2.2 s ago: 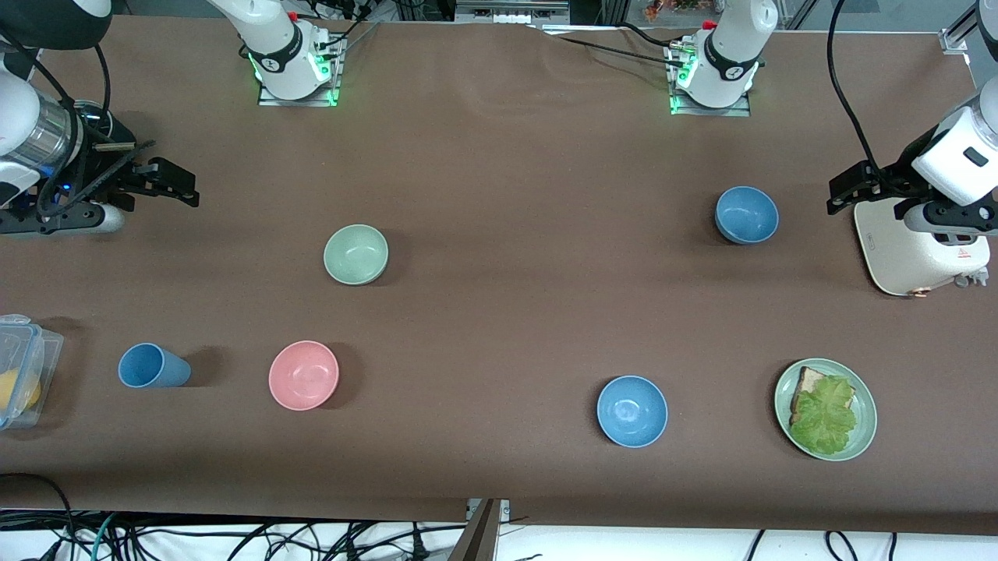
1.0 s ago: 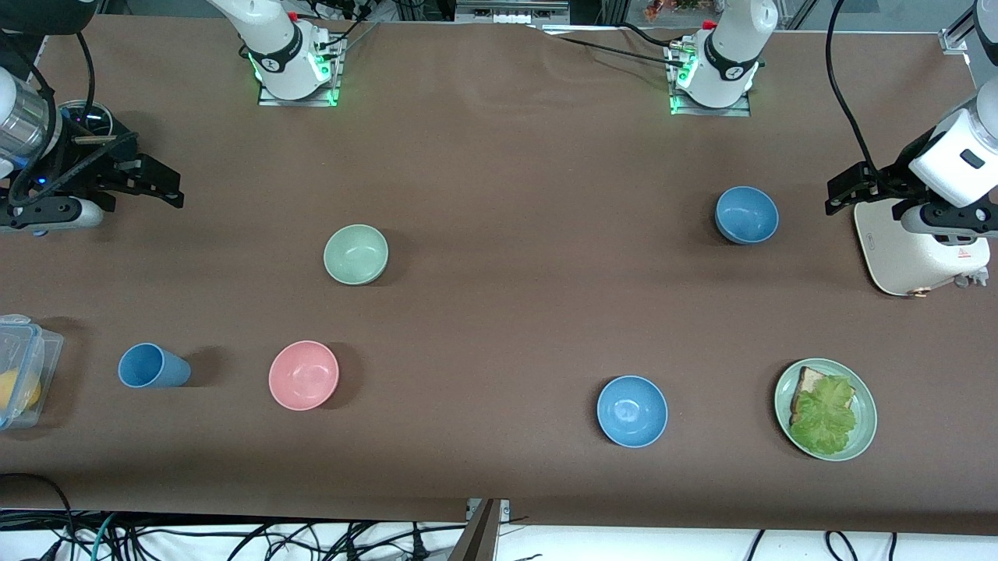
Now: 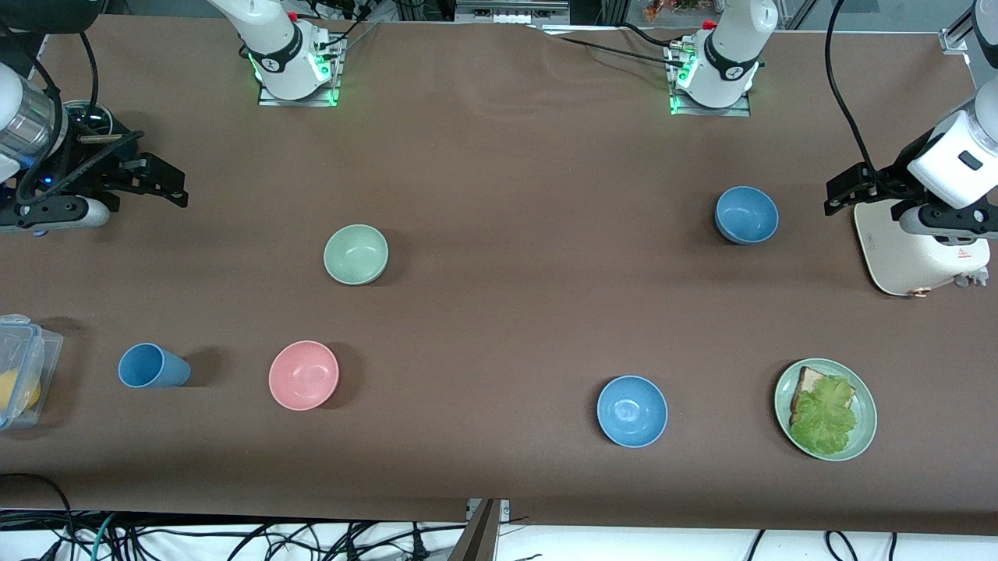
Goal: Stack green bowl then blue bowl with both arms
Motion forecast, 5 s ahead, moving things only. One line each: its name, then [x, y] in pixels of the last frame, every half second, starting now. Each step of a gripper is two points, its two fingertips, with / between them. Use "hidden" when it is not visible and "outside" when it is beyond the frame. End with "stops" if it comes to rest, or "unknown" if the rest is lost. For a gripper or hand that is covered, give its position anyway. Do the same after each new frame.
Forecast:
green bowl: [356, 254] [356, 254] [356, 254] [356, 254] [356, 254] [356, 254] [356, 254] [356, 254] [356, 254] [357, 256] [407, 257]
robot's right gripper: [122, 206]/[184, 202] [122, 206]/[184, 202] [125, 208]/[186, 204] [161, 230]/[217, 225] [210, 237]/[261, 229] [291, 260]/[333, 252] [298, 254]/[337, 249] [301, 259]/[338, 253] [314, 263]/[340, 259] [327, 262]/[329, 262] [372, 260]/[374, 260]

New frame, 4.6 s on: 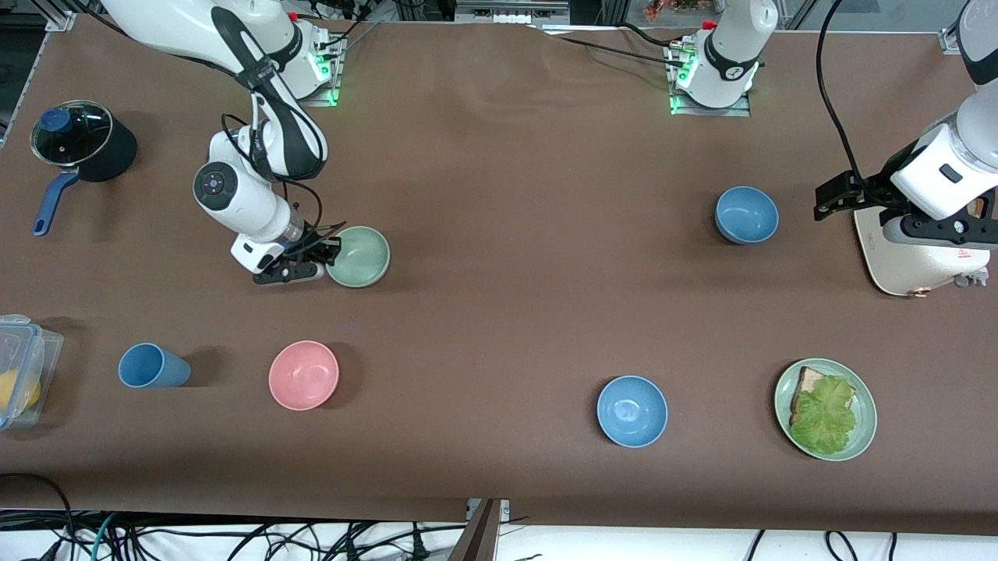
green bowl: [357, 257] [431, 258] [516, 268] [524, 277] stops
robot's left gripper: [819, 213]/[878, 218] [819, 214]/[878, 218] [818, 214]/[878, 219] [818, 214]/[878, 219] [818, 214]/[878, 219] [818, 214]/[878, 219] [818, 215]/[878, 219] [819, 215]/[878, 219] [819, 215]/[878, 219] [821, 240]/[874, 242] [805, 233]/[849, 239]
robot's right gripper: [330, 262]/[331, 262] [401, 262]/[402, 262] [491, 270]/[492, 270] [494, 277]/[498, 278] [459, 294]/[495, 297] [330, 300]/[379, 307] [186, 233]/[240, 235] [146, 213]/[202, 213] [132, 212]/[191, 212] stops

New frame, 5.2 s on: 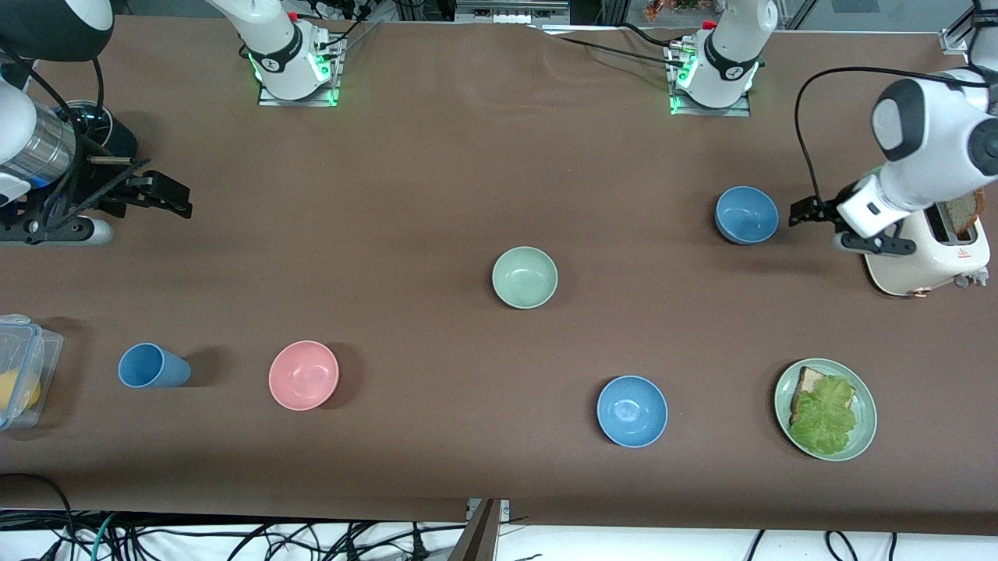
blue bowl: [745, 215] [745, 215] [746, 214] [732, 215] [651, 231] [570, 248] [523, 260] [523, 268] stops
robot's left gripper: [792, 222]/[835, 227] [756, 213]/[793, 219] [764, 220]/[772, 222] [776, 219]/[778, 219] [737, 242]/[739, 243] [596, 252]/[599, 252] [556, 271]/[558, 271] [554, 276]/[557, 277] [546, 278]/[571, 283] [601, 268]/[651, 272] [753, 222]/[811, 223]

